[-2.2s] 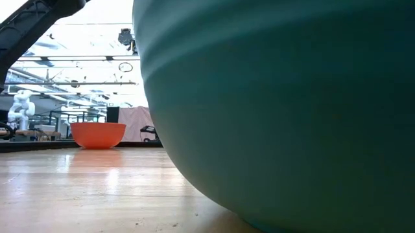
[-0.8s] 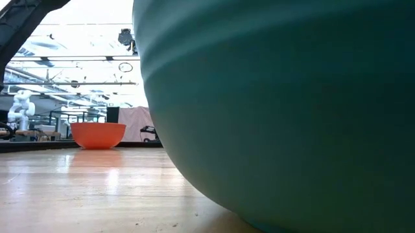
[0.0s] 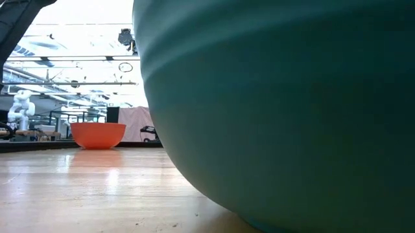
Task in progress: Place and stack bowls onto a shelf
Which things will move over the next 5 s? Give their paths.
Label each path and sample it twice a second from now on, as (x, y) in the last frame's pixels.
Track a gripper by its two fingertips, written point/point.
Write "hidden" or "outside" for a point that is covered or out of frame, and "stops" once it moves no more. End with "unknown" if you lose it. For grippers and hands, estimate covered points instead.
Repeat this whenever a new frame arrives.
robot's right gripper: (300, 125)/(301, 125) (297, 119)/(300, 119) (273, 90)/(276, 95) (259, 83)/(259, 83) (257, 96)/(257, 96) (256, 115)/(256, 115) (268, 124)/(268, 124) (277, 124)/(277, 124) (271, 109)/(271, 109) (281, 118)/(281, 118) (290, 125)/(290, 125)

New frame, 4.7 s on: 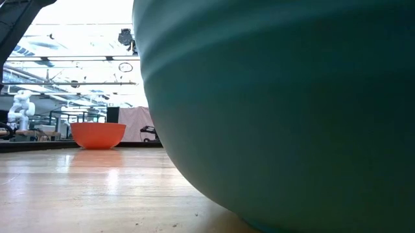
robot's left gripper: (238, 15)/(241, 15) (238, 15)/(241, 15) (238, 15)/(241, 16) (238, 15)/(241, 15) (238, 15)/(241, 15) (233, 24)/(235, 25) (211, 32)/(210, 26) (208, 24)/(209, 13) (224, 36)/(231, 14) (187, 67)/(195, 50) (198, 92)/(208, 73)
robot's right gripper: (284, 122)/(284, 122) (294, 126)/(294, 126) (294, 94)/(294, 94) (342, 104)/(342, 104) (342, 121)/(342, 121) (335, 112)/(335, 112) (320, 57)/(320, 57) (320, 30)/(320, 30) (332, 11)/(332, 11) (341, 4)/(341, 4) (340, 4)/(340, 4)

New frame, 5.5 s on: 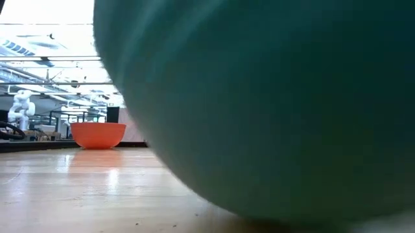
green bowl: (274, 100) (294, 76) (272, 27) (254, 29) (259, 58) (257, 88) (255, 98) (254, 103) (256, 104) (255, 105) (256, 110)
robot's left gripper: (200, 137)/(211, 123) (227, 126)/(228, 126) (249, 49)/(249, 49) (236, 37)/(236, 37) (245, 64)/(245, 64) (245, 89)/(245, 89) (242, 97)/(242, 97) (242, 97)/(243, 97) (243, 96)/(246, 96) (247, 93)/(250, 92) (244, 97)/(247, 97)

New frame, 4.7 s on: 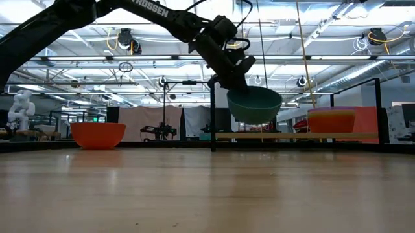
green bowl: (254, 105) (255, 112) (255, 114) (252, 117) (246, 118) stops
robot's left gripper: (246, 94)/(249, 93) (244, 98)/(247, 97) (246, 101)/(249, 101) (242, 100)/(245, 100) (245, 91)/(248, 91) (233, 19)/(236, 17) outside outside outside outside outside
robot's right gripper: (338, 4)/(338, 4) (338, 4)/(338, 4) (338, 4)/(338, 4) (338, 4)/(338, 4) (338, 4)/(338, 4) (348, 7)/(348, 7) outside outside outside outside outside

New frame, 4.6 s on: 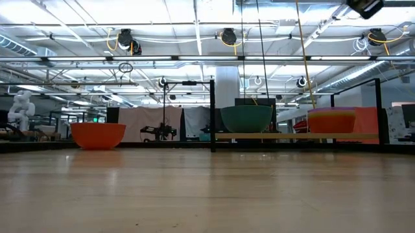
pink bowl: hidden hidden hidden hidden hidden hidden hidden (270, 5) (244, 30) (244, 63) (249, 89)
robot's right gripper: outside outside outside outside outside outside outside (272, 25)/(272, 25) (248, 41)/(248, 41) (255, 73)/(255, 73) (256, 98)/(256, 98)

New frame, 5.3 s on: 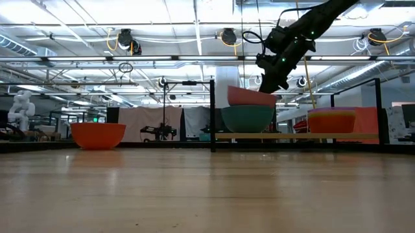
robot's right gripper: (259, 103)/(259, 103) (257, 102)/(257, 103) (251, 87)/(254, 89) (249, 78)/(249, 78) (242, 90)/(242, 90) (240, 106)/(240, 106) (244, 116)/(244, 116) (250, 57)/(250, 57) outside outside outside

